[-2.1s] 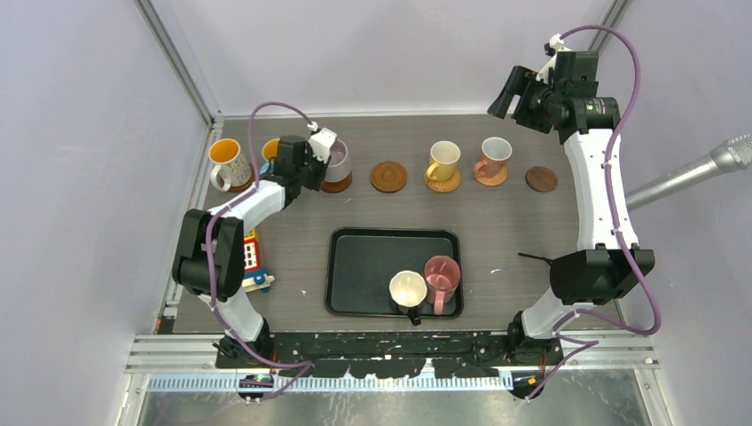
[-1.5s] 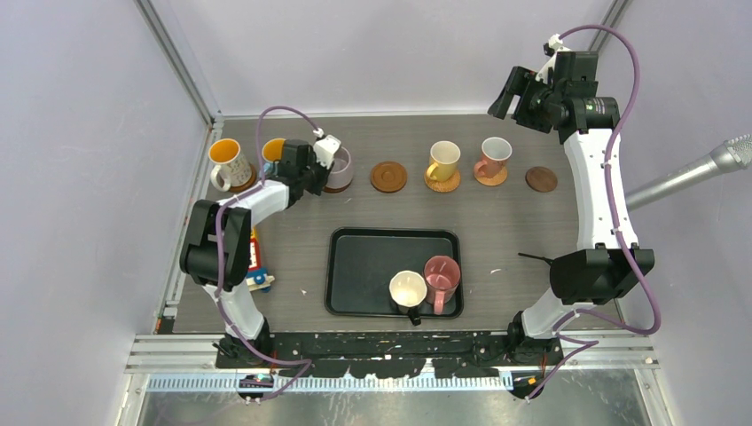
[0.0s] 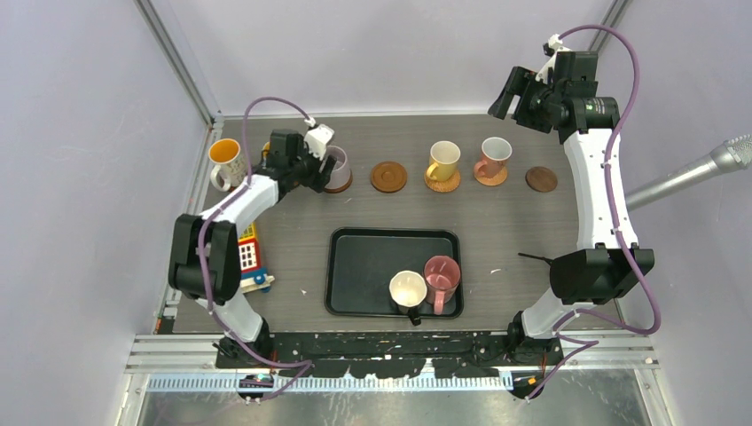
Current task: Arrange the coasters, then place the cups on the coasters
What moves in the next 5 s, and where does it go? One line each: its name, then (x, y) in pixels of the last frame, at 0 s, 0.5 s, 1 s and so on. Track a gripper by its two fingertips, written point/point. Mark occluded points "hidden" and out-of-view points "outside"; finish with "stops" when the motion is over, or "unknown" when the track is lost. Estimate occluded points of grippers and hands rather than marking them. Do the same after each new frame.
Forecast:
black mug with cream interior: (408, 292) (408, 292) (408, 292) (408, 292) (408, 292) (408, 292) (408, 292) (404, 288) (394, 276) (386, 255) (385, 253)
robot's left gripper: (309, 166)/(329, 179) (358, 200)/(370, 225) (388, 251)/(386, 284) (397, 263)/(388, 300) (406, 275)/(392, 311) (402, 267)/(390, 304) (407, 273)/(395, 309) (411, 273)/(401, 308) (389, 256)/(386, 288) (376, 232)/(381, 267) (371, 230)/(378, 265)
robot's right gripper: (490, 111)/(519, 120) (477, 148)/(504, 149) (460, 196)/(482, 187) (458, 217)/(479, 204) (461, 217)/(482, 204) (461, 216)/(482, 203) (462, 216)/(484, 203) (463, 216)/(484, 203) (460, 212)/(482, 200) (451, 219)/(471, 207) (425, 234)/(441, 221)

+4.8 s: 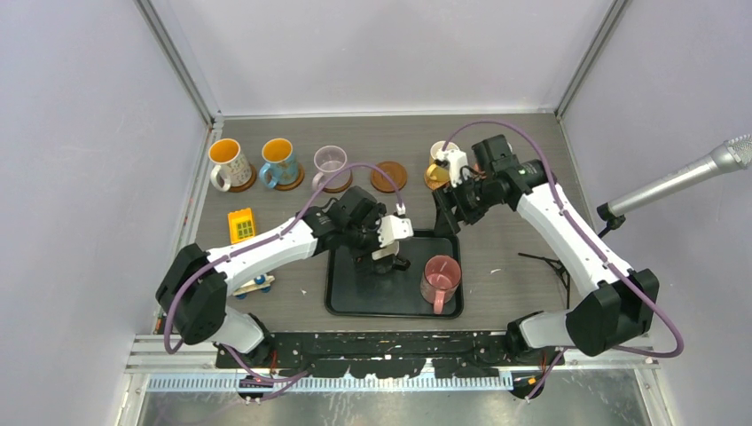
black mug with cream interior: (385, 253) (383, 252) (381, 251) (378, 248) (377, 246) (378, 240) (392, 198) (485, 131) hidden hidden (549, 161)
robot's left gripper: (373, 233)/(379, 268) (356, 223)/(369, 256) (305, 195)/(335, 218) (289, 193)/(324, 209) (287, 190)/(321, 206) (286, 190)/(321, 206) (291, 185)/(324, 202) (296, 172)/(329, 188) (295, 169)/(329, 186) (294, 167)/(328, 182) (293, 163)/(327, 178)
robot's right gripper: (436, 231)/(453, 219) (411, 245)/(425, 230) (397, 261)/(408, 246) (395, 263)/(404, 252) (394, 261)/(398, 256) (396, 256)/(400, 252) (397, 208)/(402, 205) (483, 130)/(489, 131) (534, 135)/(541, 138) (535, 144)/(540, 147) (536, 158)/(541, 161)

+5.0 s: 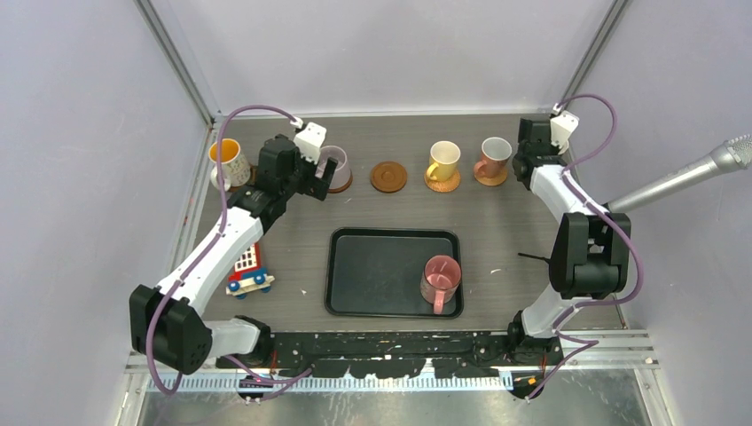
robot's left gripper: (293, 163)/(327, 178) (295, 163)/(329, 179) (295, 163)/(329, 178) (297, 164)/(330, 179) (297, 166)/(330, 180) (297, 166)/(330, 181) (297, 166)/(331, 181) (298, 168)/(331, 184) (322, 189)/(348, 212) (383, 246)/(396, 279) (411, 254)/(433, 282)
robot's right gripper: (537, 159)/(542, 162) (542, 164)/(547, 167) (542, 168)/(547, 171) (542, 169)/(547, 172) (540, 167)/(549, 172) (541, 170)/(548, 174) (542, 175)/(548, 178) (530, 173)/(552, 185) (508, 171)/(535, 183) (476, 207)/(504, 209) (481, 218)/(508, 222)

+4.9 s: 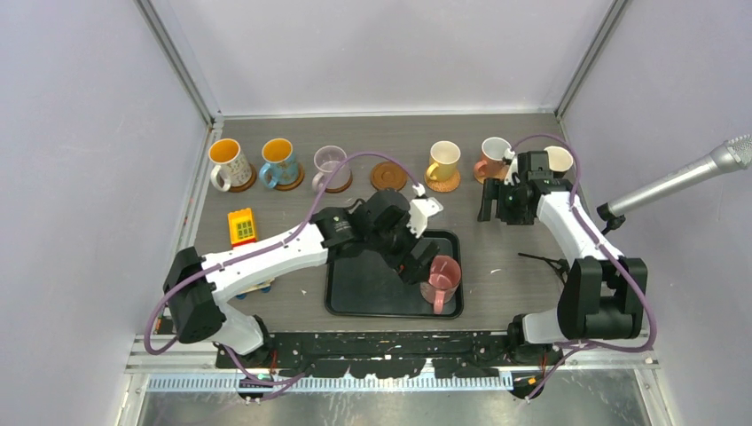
dark pink mug: (441, 281) (441, 281) (441, 281) (438, 273) (435, 265) (432, 260) (429, 257) (410, 247) (398, 198) (387, 162) (389, 161)
robot's left gripper: (407, 251)/(429, 279) (425, 272)/(450, 302) (417, 269)/(445, 297) (413, 262)/(441, 288) (393, 247)/(418, 273) (404, 252)/(422, 277) (408, 260)/(413, 266) (390, 250)/(394, 255) (371, 199)/(377, 203) (373, 171)/(379, 174) (376, 169)/(381, 173)
robot's right gripper: (480, 219)/(507, 222) (486, 207)/(512, 214) (485, 207)/(510, 216) (484, 207)/(509, 216) (484, 206)/(508, 216) (483, 205)/(507, 215) (482, 205)/(506, 215) (480, 203)/(501, 213) (472, 193)/(494, 200) (472, 182)/(496, 185) (473, 184)/(496, 187)

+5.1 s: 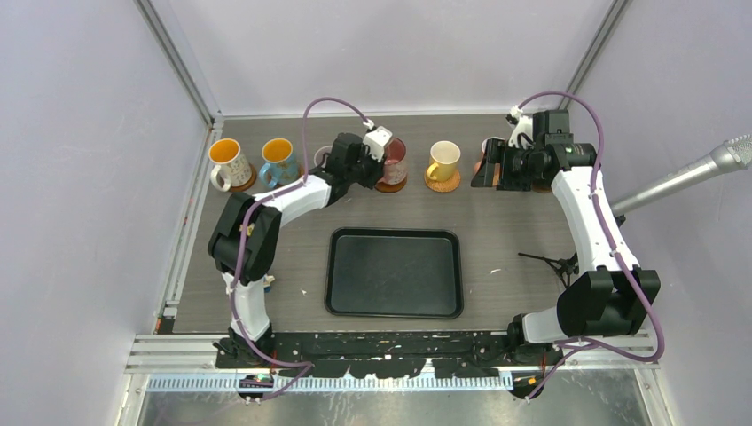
black tray: (394, 272) (394, 272) (394, 272) (394, 272) (394, 272) (394, 272) (394, 272) (396, 270) (397, 259) stops
robot's left gripper: (377, 169)/(382, 173) (377, 172)/(381, 175) (376, 170)/(382, 175) (375, 164)/(386, 172) (364, 151)/(386, 171) (352, 203)/(363, 229) (349, 233)/(354, 246) (348, 237)/(352, 246) (345, 222)/(349, 231) (345, 208)/(352, 220) (321, 154)/(346, 180)
robot's right gripper: (473, 184)/(496, 187) (472, 185)/(496, 188) (472, 186)/(495, 189) (472, 186)/(495, 189) (470, 191)/(493, 193) (442, 230)/(463, 223) (439, 235)/(458, 224) (441, 232)/(460, 222) (442, 223)/(461, 213) (439, 213)/(458, 202) (433, 187)/(456, 173)

